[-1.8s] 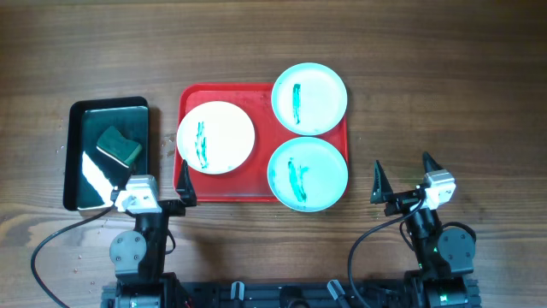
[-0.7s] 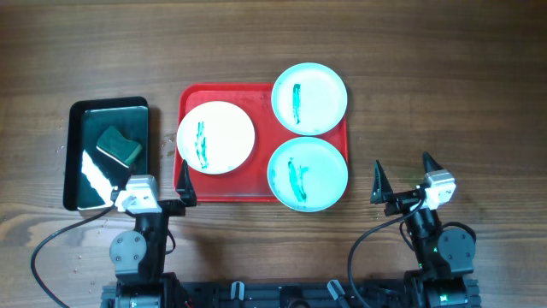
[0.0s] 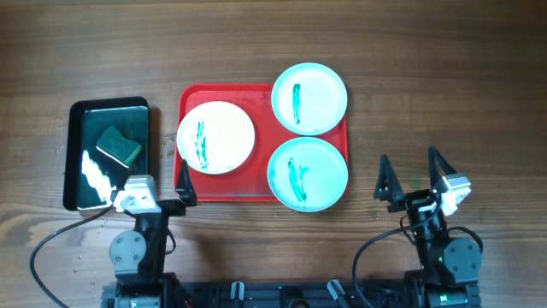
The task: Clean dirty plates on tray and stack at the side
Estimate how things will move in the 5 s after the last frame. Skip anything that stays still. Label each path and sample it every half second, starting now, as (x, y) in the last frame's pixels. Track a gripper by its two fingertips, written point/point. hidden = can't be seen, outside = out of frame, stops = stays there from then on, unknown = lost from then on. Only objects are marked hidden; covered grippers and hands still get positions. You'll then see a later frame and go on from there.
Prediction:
green sponge: (119, 146) hidden (119, 146) (119, 146) (119, 146) (119, 146) (119, 146) (122, 150) (126, 152) (138, 167) (152, 139)
black water basin: (107, 153) (107, 153) (107, 153) (107, 153) (107, 153) (107, 153) (107, 153) (107, 153) (108, 153) (118, 162) (121, 164)
robot's left gripper: (134, 165)/(180, 159) (116, 146)/(167, 137) (164, 118)/(202, 106) (112, 153)/(146, 122) (100, 161)/(136, 131) (103, 158)/(136, 131) (110, 162)/(127, 145) (115, 153)/(125, 144) (119, 154)/(124, 148) (131, 164)/(131, 164) (149, 129)/(149, 128)
robot's right gripper: (384, 155)/(429, 147) (379, 96)/(426, 87) (344, 74)/(381, 70) (269, 106)/(304, 99) (248, 121)/(258, 118) (250, 126)/(257, 125) (249, 128)/(249, 128) (249, 127)/(249, 127) (248, 126)/(248, 126) (247, 126)/(248, 126) (253, 128)/(254, 128)

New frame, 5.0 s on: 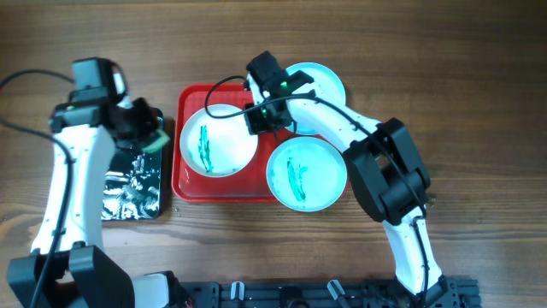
white plate: (219, 140) (222, 139) (226, 139) (224, 134) (223, 130) (221, 133) (219, 138) (219, 138) (215, 141) (237, 120) (257, 84)
green sponge: (152, 139) (182, 146) (213, 153) (216, 142) (219, 131) (213, 139) (204, 151) (211, 148) (177, 126) (151, 114) (155, 110)
robot's left gripper: (149, 129)/(149, 128) (207, 121)/(207, 121) (221, 156)/(221, 156) (201, 139)/(201, 139) (226, 121)/(226, 121) (240, 154)/(240, 154) (193, 146)/(193, 146) (238, 138)/(238, 138) (155, 103)/(155, 103) (144, 109)/(144, 109) (148, 101)/(148, 101)
robot's right gripper: (253, 128)/(254, 128) (261, 126)/(261, 126) (258, 126)/(259, 126) (257, 124)/(257, 124) (258, 123)/(258, 123) (256, 126)/(256, 126) (255, 125)/(255, 125) (255, 126)/(255, 126) (254, 131)/(256, 131) (268, 131)/(268, 131) (292, 81)/(293, 81)

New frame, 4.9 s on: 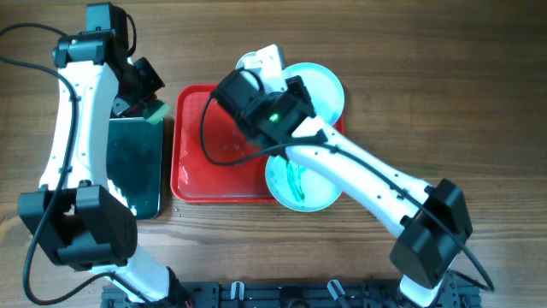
white plate: (259, 84) (246, 85) (269, 85) (364, 102) (401, 123) (403, 133) stops
light blue plate: (305, 174) (305, 174) (305, 174) (305, 174) (305, 174) (305, 174) (305, 174) (282, 164) (234, 145) (225, 144) (220, 146)
green sponge: (155, 110) (156, 108) (163, 108) (170, 108) (172, 107) (173, 107) (174, 105) (174, 104) (174, 104) (176, 104) (182, 114)
robot's left gripper: (148, 101)/(148, 101) (148, 98)/(148, 98) (152, 98)/(152, 98) (164, 97)/(165, 97) (164, 96)/(164, 96) (167, 96)/(167, 96) (168, 96)/(168, 95) (168, 93)/(168, 93) (168, 93)/(168, 93) (171, 92)/(171, 92) (172, 96)/(173, 96)
robot's right gripper: (295, 82)/(295, 82) (276, 81)/(276, 81) (276, 105)/(276, 105) (443, 98)/(443, 98) (424, 163)/(429, 166) (360, 135)/(377, 137) (338, 178)/(349, 178) (335, 179)/(335, 179) (265, 139)/(266, 139) (247, 137)/(261, 134) (255, 136)/(255, 136)

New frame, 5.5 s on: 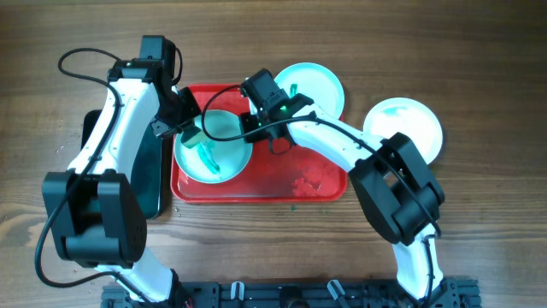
light blue plate: (214, 146) (219, 143) (223, 141) (223, 139) (225, 140) (224, 143) (223, 146) (223, 146) (222, 144) (229, 145) (254, 124)
green sponge: (192, 135) (205, 139) (217, 145) (226, 152) (228, 150) (229, 151) (229, 151) (224, 154) (216, 158) (182, 121) (179, 124)
robot's left gripper: (188, 126)/(188, 126) (189, 125)/(189, 125) (217, 139)/(217, 139) (210, 143)/(210, 143) (232, 135)/(232, 135) (223, 145)/(223, 145) (221, 136)/(221, 136) (229, 145)/(229, 145) (213, 151)/(213, 151) (169, 112)/(169, 112) (169, 113)/(170, 113)
robot's right gripper: (248, 129)/(249, 129) (251, 143)/(252, 143) (260, 140)/(260, 140) (259, 139)/(259, 139) (261, 139)/(261, 139) (260, 140)/(260, 140) (258, 140)/(258, 140) (257, 140)/(258, 139) (258, 140)/(258, 140) (255, 141)/(255, 141) (301, 99)/(301, 99)

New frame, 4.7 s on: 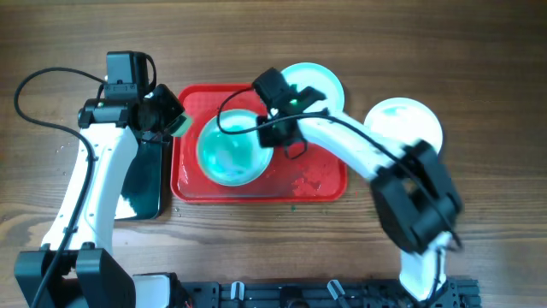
light blue plate: (234, 147) (267, 109) (239, 104) (220, 149) (220, 150) (222, 148) (220, 151) (215, 160) (216, 155) (219, 135) (220, 132)
green sponge: (179, 124) (179, 124) (179, 124) (179, 124) (179, 124) (180, 124) (180, 123) (180, 123) (181, 124) (188, 129) (201, 138)
robot's left gripper: (169, 113)/(170, 113) (169, 113)/(170, 113) (169, 113)/(170, 113) (169, 113)/(170, 113) (169, 112)/(169, 112) (169, 112)/(169, 112) (169, 111)/(169, 111) (169, 111)/(169, 111) (169, 111)/(169, 111) (180, 118)/(180, 118) (198, 145)/(198, 145)
robot's right gripper: (272, 137)/(272, 137) (300, 98)/(300, 98) (274, 104)/(275, 104) (254, 143)/(262, 142) (233, 129)/(241, 123) (233, 115)/(239, 109) (240, 115)/(244, 111) (234, 119)/(241, 112) (234, 133)/(239, 129) (258, 131)/(258, 131) (256, 128)/(256, 128)

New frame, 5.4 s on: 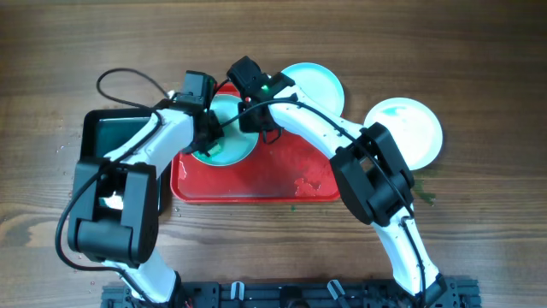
light blue plate: (221, 130) (221, 130) (219, 130) (217, 131) (216, 131) (229, 134) (278, 131) (335, 128) (393, 124) (404, 126) (403, 130)
green sponge: (212, 145) (226, 141) (226, 140) (197, 142) (189, 137) (170, 110) (166, 104) stops
robot's left gripper: (205, 140)/(205, 140) (226, 134)/(226, 134) (229, 136)/(229, 136) (185, 129)/(185, 129) (198, 129)/(198, 129) (157, 92)/(158, 92) stops
robot's right gripper: (257, 125)/(257, 125) (256, 125)/(256, 125) (252, 129)/(253, 129) (251, 129)/(251, 129) (251, 129)/(251, 129) (265, 120)/(265, 120) (297, 113)/(297, 113) (366, 83)/(366, 83) (459, 125)/(459, 125) (423, 134)/(439, 148) (332, 117)/(344, 120)

